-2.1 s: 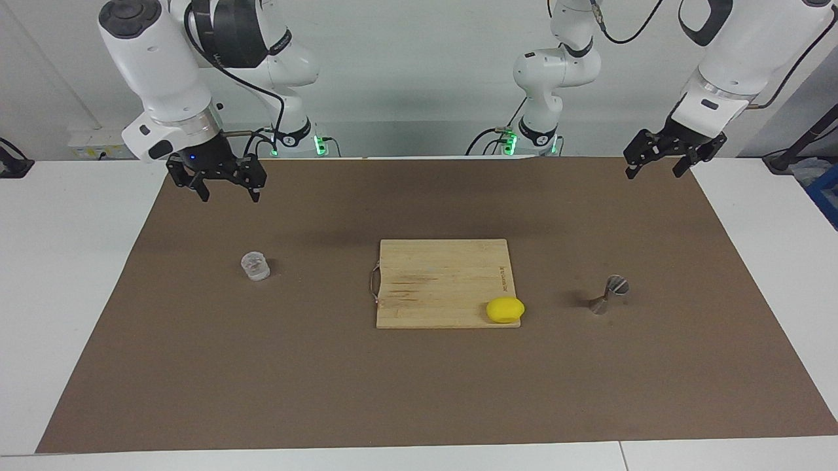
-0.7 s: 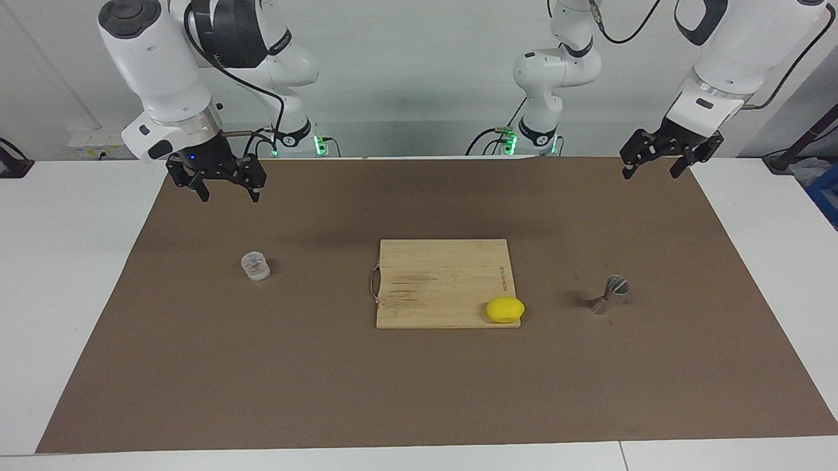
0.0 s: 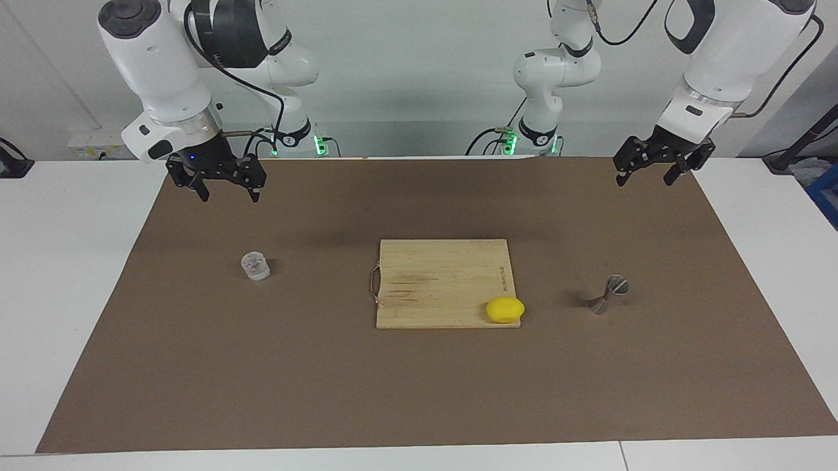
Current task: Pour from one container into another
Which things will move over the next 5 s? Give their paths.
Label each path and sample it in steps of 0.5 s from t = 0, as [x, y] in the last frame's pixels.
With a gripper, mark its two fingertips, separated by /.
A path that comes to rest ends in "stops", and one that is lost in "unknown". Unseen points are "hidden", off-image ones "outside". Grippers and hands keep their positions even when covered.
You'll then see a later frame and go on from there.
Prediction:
metal jigger: [609, 294] [609, 294] [609, 294] [609, 294] [609, 294] [609, 294] [609, 294] [609, 294] [609, 294] [609, 294] [587, 290]
robot's left gripper: [621, 184]/[664, 184] [634, 241]/[663, 238] [653, 261]/[654, 245] [667, 287]/[640, 257] [656, 296]/[626, 266] [646, 301]/[617, 271] [643, 302]/[613, 272] [638, 303]/[609, 273] [634, 303]/[608, 276] [625, 300]/[609, 283] [614, 297]/[600, 280]

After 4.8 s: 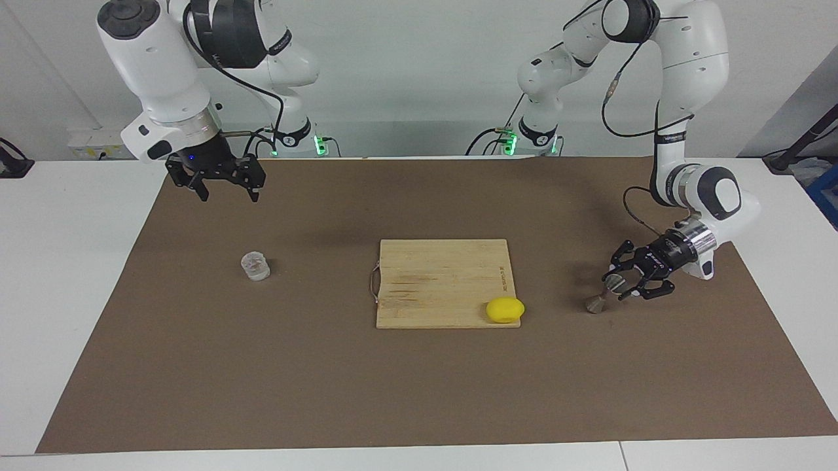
metal jigger: [605, 293] [556, 283] [502, 283] [448, 283] [423, 283] [415, 281] stops
robot's left gripper: [622, 298]/[607, 281] [576, 291]/[564, 272] [515, 288]/[505, 268] [439, 290]/[428, 271] [428, 291]/[415, 273] [414, 288]/[402, 271] [412, 291]/[400, 274] [420, 295]/[401, 267] [425, 292]/[406, 260] [428, 257]/[413, 228] [502, 272]/[496, 248]
robot's right gripper: [207, 197]/[254, 198] [206, 197]/[252, 198] [206, 197]/[252, 198] [205, 196]/[252, 197] [207, 191]/[246, 204] [206, 206]/[227, 230] [222, 236]/[226, 267] [230, 245]/[226, 276] [236, 246]/[230, 277] [241, 253]/[234, 283] [249, 255]/[243, 285]

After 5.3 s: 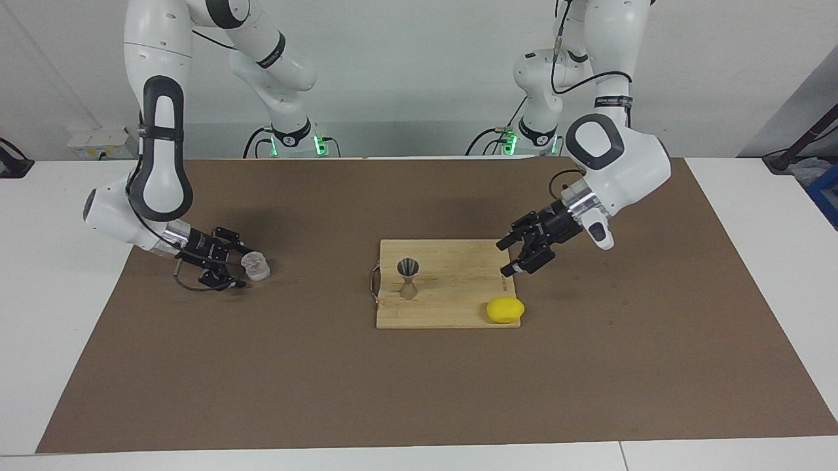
small clear cup: [255, 266] [256, 265] [257, 264] [261, 263] [283, 265] [320, 271] [354, 272] [379, 269] stops
robot's left gripper: [558, 283]/[554, 260] [623, 278]/[629, 255] [630, 249]/[663, 238] [636, 203]/[680, 200] [640, 188]/[682, 187] [629, 187]/[671, 187] [630, 186]/[673, 186] [637, 176]/[681, 174] stops
robot's right gripper: [255, 256]/[249, 285] [259, 256]/[253, 284] [262, 262]/[260, 278] [264, 261]/[260, 277] [290, 265]/[285, 283] [327, 269]/[322, 288] [352, 272]/[348, 291] [374, 271]/[372, 290] [383, 268]/[384, 286] stops

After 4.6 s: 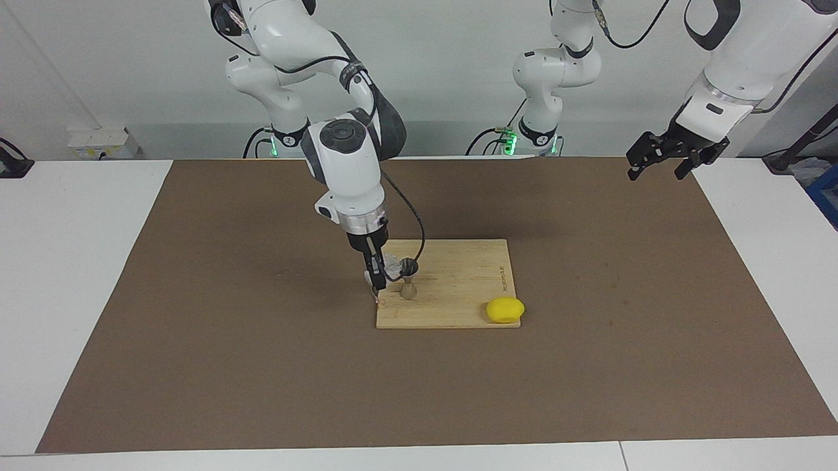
small clear cup: [384, 270] [385, 270] [387, 270] [388, 270] [388, 270] [384, 269] [355, 279] [303, 284] [268, 280] [236, 272] [239, 273]
robot's right gripper: [377, 270]/[381, 287] [378, 270]/[384, 286] [378, 271]/[384, 286] [383, 268]/[389, 284] [381, 269]/[387, 285] [378, 271]/[379, 288] [356, 278]/[353, 297] [308, 284]/[304, 303] [261, 275]/[257, 294] [237, 271]/[233, 288] [246, 271]/[243, 288]

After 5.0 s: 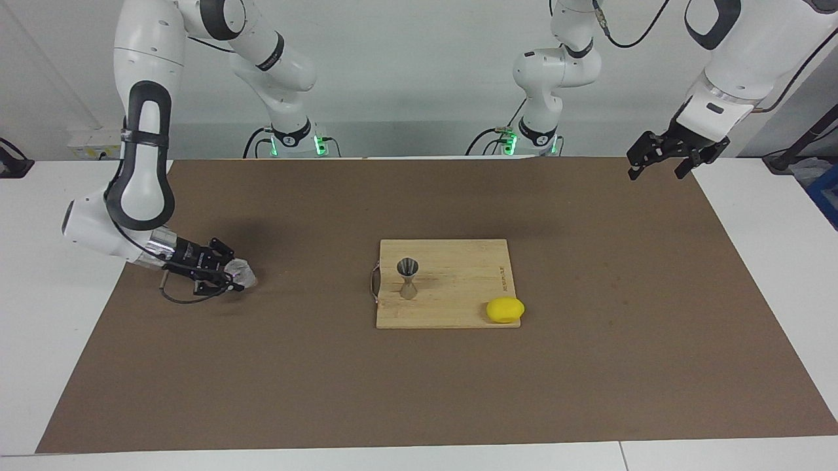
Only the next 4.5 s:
robot's right gripper: [246, 271]/[242, 288] [241, 273]/[236, 289] [234, 261]/[225, 292] [233, 237]/[241, 261] [241, 237]/[273, 249] [237, 235]/[275, 243] [201, 194]/[246, 204] [199, 179]/[245, 188] stops

